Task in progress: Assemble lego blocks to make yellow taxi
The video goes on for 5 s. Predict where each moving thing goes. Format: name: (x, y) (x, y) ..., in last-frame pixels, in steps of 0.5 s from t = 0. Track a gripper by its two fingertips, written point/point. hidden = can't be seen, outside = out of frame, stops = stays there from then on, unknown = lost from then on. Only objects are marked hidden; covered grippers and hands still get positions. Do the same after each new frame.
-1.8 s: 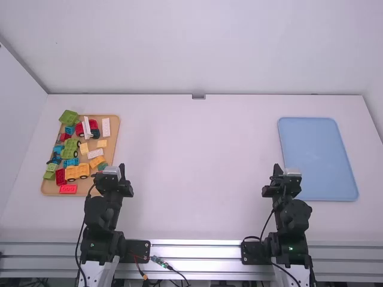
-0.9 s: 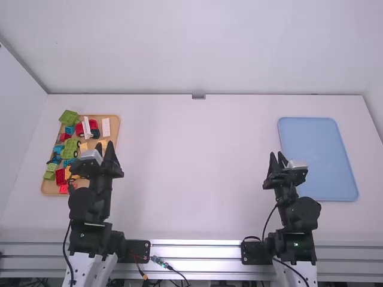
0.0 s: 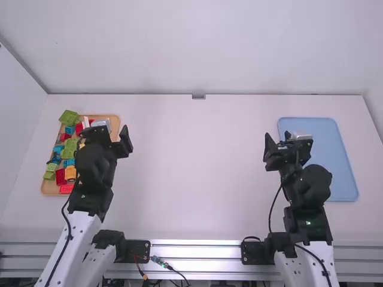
robot's left gripper: (103, 130)/(125, 127) (103, 125)/(132, 123) (106, 128)/(134, 126) (97, 131)/(125, 126) (89, 134)/(116, 126) (95, 135)/(120, 126) (80, 152)/(99, 133) (70, 164)/(80, 141) (78, 174)/(82, 152) (80, 174)/(84, 152) (81, 181)/(84, 159)
robot's right gripper: (267, 134)/(285, 132) (269, 109)/(296, 108) (246, 108)/(275, 103) (231, 108)/(258, 98) (227, 116)/(251, 107) (226, 118)/(249, 110) (225, 118)/(248, 110) (224, 119)/(248, 111) (218, 122)/(241, 111) stops

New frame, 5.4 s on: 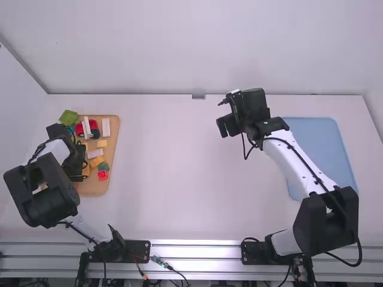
yellow lego car base: (77, 172) (77, 172) (79, 172) (79, 172) (79, 171) hidden hidden (175, 138) (181, 155) (187, 168) (192, 175)
robot's left gripper: (77, 180)/(79, 157) (81, 183)/(83, 160) (83, 181)/(84, 164) (82, 180)/(83, 167) (82, 180)/(83, 167) (73, 170)/(77, 156) (103, 136)/(115, 127) (160, 137)/(170, 145) (173, 152)/(175, 164) (178, 162)/(178, 175) (185, 171)/(184, 183)
robot's right gripper: (218, 123)/(240, 112) (218, 123)/(240, 112) (218, 123)/(240, 112) (218, 123)/(240, 112) (218, 123)/(240, 112) (218, 123)/(240, 112) (220, 120)/(243, 110) (241, 117)/(266, 115) (234, 125)/(257, 119) (229, 125)/(252, 117) (232, 133)/(256, 124)

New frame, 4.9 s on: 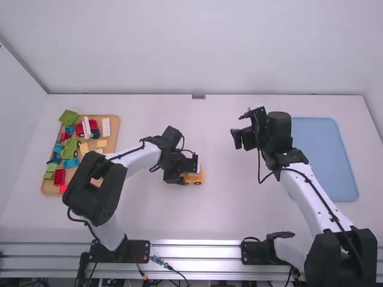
yellow lego car base: (191, 176) (196, 168) stops
robot's left gripper: (185, 169)/(184, 182) (189, 161)/(189, 174) (188, 161)/(188, 179) (183, 156)/(184, 178) (141, 119)/(160, 132) (85, 129)/(109, 124) (69, 145)/(92, 135) (71, 147)/(94, 137) (69, 145)/(91, 135) (73, 153)/(94, 142) (73, 149)/(91, 141)

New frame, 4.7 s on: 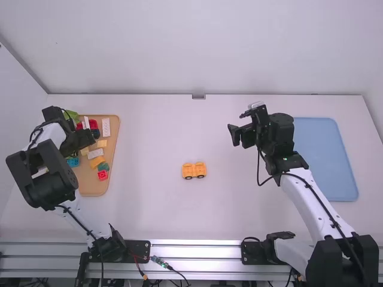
robot's left gripper: (73, 151)/(93, 142) (75, 149)/(92, 142) (77, 150)/(94, 144) (79, 152)/(94, 146) (78, 154)/(94, 148) (78, 152)/(92, 147) (78, 152)/(93, 147) (81, 151)/(91, 148) stops

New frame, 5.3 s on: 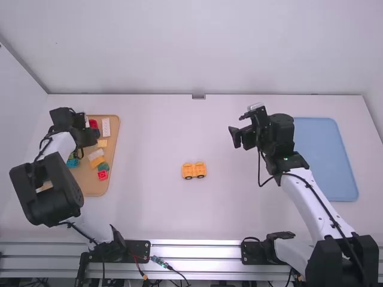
light yellow lego brick: hidden (155, 139) (171, 152) (176, 155) (176, 154) (175, 155) (174, 157) (174, 158) (174, 163) (179, 167) (182, 167)
robot's left gripper: (86, 139)/(93, 137) (147, 139)/(151, 143) (171, 151)/(172, 157) (174, 155)/(175, 162) (173, 153)/(174, 159) (172, 155)/(173, 161) (172, 156)/(173, 162) (172, 156)/(173, 162) (173, 160)/(173, 167) (176, 162)/(176, 168) (181, 163)/(181, 170)
robot's right gripper: (230, 128)/(253, 117) (228, 143)/(245, 128) (214, 158)/(223, 139) (208, 169)/(213, 148) (199, 174)/(201, 152) (197, 180)/(201, 156) (194, 179)/(197, 156) (190, 181)/(192, 159) (189, 179)/(191, 158) (190, 178)/(191, 164) (192, 177)/(192, 164)

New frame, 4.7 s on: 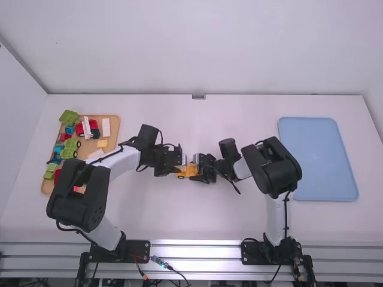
light yellow lego brick: (181, 167) (182, 166) (183, 166) (186, 168) (188, 169) stops
robot's left gripper: (180, 164)/(180, 170) (181, 163)/(181, 169) (182, 162)/(182, 169) (185, 164)/(185, 171) (184, 164)/(184, 170) (184, 167)/(184, 173) (185, 168)/(185, 174) (184, 168)/(185, 174) (183, 171)/(183, 177) (185, 168)/(185, 174) (185, 167)/(185, 173)

